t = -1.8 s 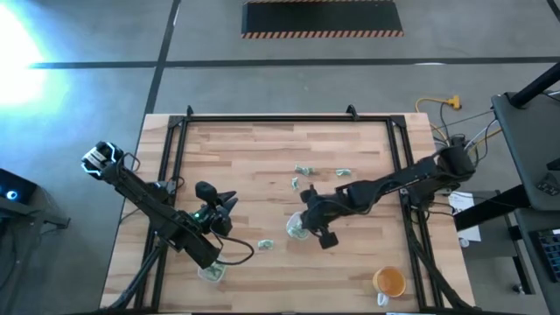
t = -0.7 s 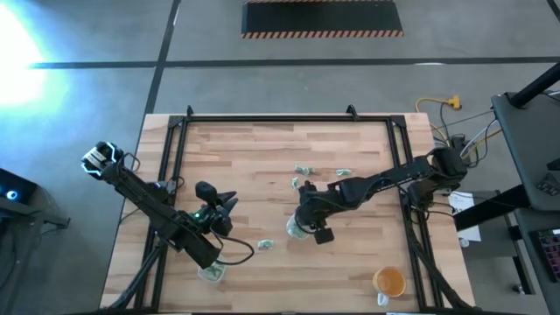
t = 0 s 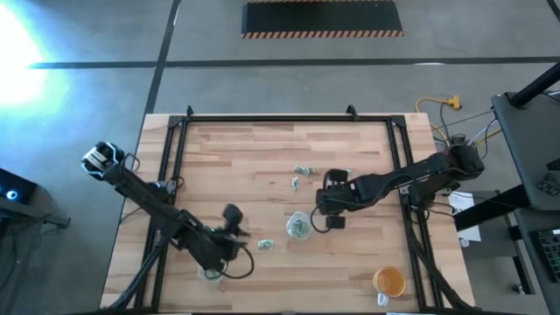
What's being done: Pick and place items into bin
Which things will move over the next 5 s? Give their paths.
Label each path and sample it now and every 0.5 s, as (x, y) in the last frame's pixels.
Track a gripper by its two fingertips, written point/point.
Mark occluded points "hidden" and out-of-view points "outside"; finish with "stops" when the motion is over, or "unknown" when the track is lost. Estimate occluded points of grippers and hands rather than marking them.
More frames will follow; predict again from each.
robot's left gripper: (250, 233)/(248, 239) (259, 226)/(258, 233) (264, 235)/(262, 241) (264, 238)/(263, 244) (266, 239)/(264, 245) (266, 237)/(264, 243) (265, 238)/(265, 239) (257, 234)/(257, 234) (231, 242)/(231, 242) (216, 263)/(216, 263) (214, 275)/(214, 275)
robot's right gripper: (326, 200)/(326, 197) (334, 193)/(334, 190) stops

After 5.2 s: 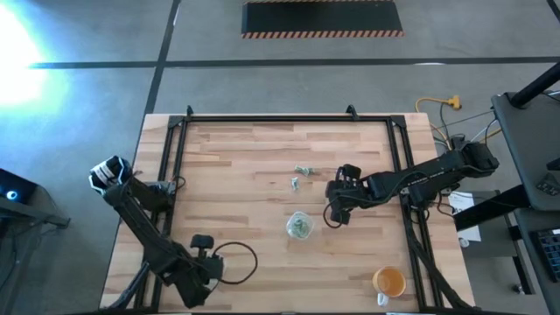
robot's left gripper: (214, 273)/(214, 274) (213, 271)/(213, 272) (210, 267)/(209, 275) (228, 246)/(227, 254) (241, 205)/(243, 212) stops
robot's right gripper: (333, 193)/(333, 191) (332, 194)/(333, 191) (332, 194)/(333, 191) (334, 194)/(334, 191) (342, 177)/(343, 175) (339, 175)/(343, 168) (341, 175)/(347, 167) (340, 176)/(346, 168) (341, 177)/(346, 170) (343, 174)/(343, 174) (334, 177)/(334, 177)

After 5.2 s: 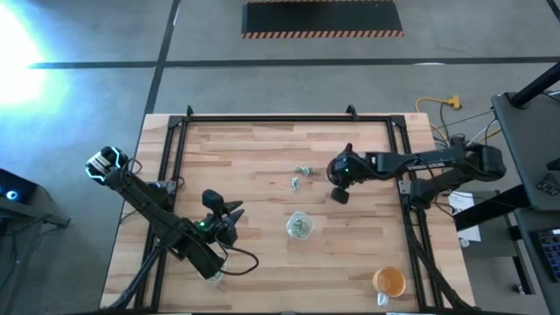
green wrapped candy: hidden (315, 198) (304, 213) (299, 218) (297, 222) (297, 225) (297, 228) stops
robot's right gripper: (330, 179)/(330, 179) (315, 201)/(315, 201) (305, 214)/(305, 213) (300, 217)/(300, 217) (299, 218)/(299, 218) (302, 227)/(302, 227) (302, 230)/(300, 227) (308, 243)/(304, 239) (300, 216)/(299, 213) (305, 186)/(305, 183) (306, 171)/(306, 169)

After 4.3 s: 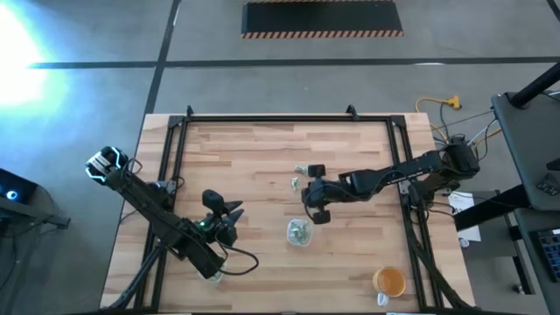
green wrapped candy: (309, 171) (309, 171) (309, 171) (309, 171) (309, 171) (309, 171) (309, 170) (309, 170) (311, 168) hidden (299, 232)
robot's right gripper: (303, 196)/(303, 193) (309, 177)/(309, 175) (307, 167)/(307, 163) (311, 171)/(312, 163) (309, 173)/(310, 165) (309, 173)/(310, 164) (306, 173)/(307, 166) (309, 171)/(310, 168) (311, 169)/(311, 169) (307, 210)/(307, 210) (300, 233)/(300, 233)

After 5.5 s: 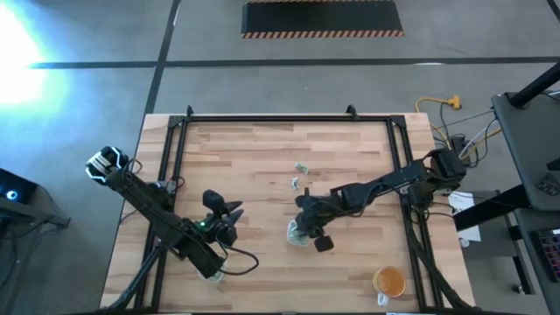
green wrapped candy: (302, 168) (302, 168) (302, 168) (302, 168) (302, 168) (302, 168) (302, 168) (303, 167) (303, 170) (304, 196) (303, 219)
robot's left gripper: (241, 202)/(243, 208) (241, 202)/(243, 208) (250, 178)/(251, 185) (251, 157)/(252, 164) (239, 141)/(241, 148) (234, 137)/(236, 144) (234, 137)/(236, 144) (241, 142)/(244, 149) (244, 151)/(247, 157) (242, 159)/(245, 166) (246, 163)/(249, 169)
robot's right gripper: (299, 236)/(297, 231) (306, 241)/(301, 232) (310, 214)/(309, 205) (318, 188)/(319, 181) (307, 169)/(308, 163) (301, 164)/(301, 159) (304, 169)/(304, 164) (306, 172)/(306, 168) (302, 173)/(302, 173) (306, 191)/(306, 191) (306, 221)/(306, 221)

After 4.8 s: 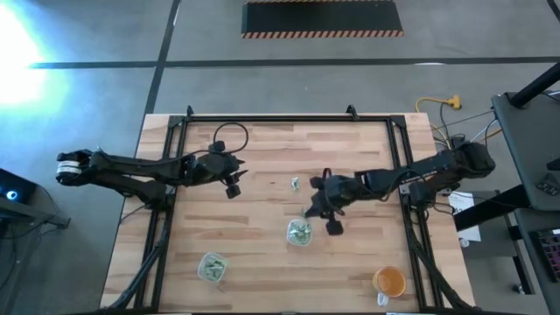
green wrapped candy: (304, 214) (302, 227) stops
robot's left gripper: (244, 162)/(247, 168) (247, 164)/(249, 170) (247, 164)/(249, 170) (256, 178)/(257, 185) (277, 186)/(276, 193) (293, 180)/(291, 187) (295, 178)/(292, 186) (294, 176)/(291, 186) (294, 179)/(291, 189) (296, 182)/(295, 186) (291, 179)/(291, 179)
robot's right gripper: (305, 215)/(305, 215) (304, 227)/(304, 227) (303, 236)/(303, 236) (305, 240)/(302, 233) (317, 226)/(316, 218) (320, 230)/(318, 223) stops

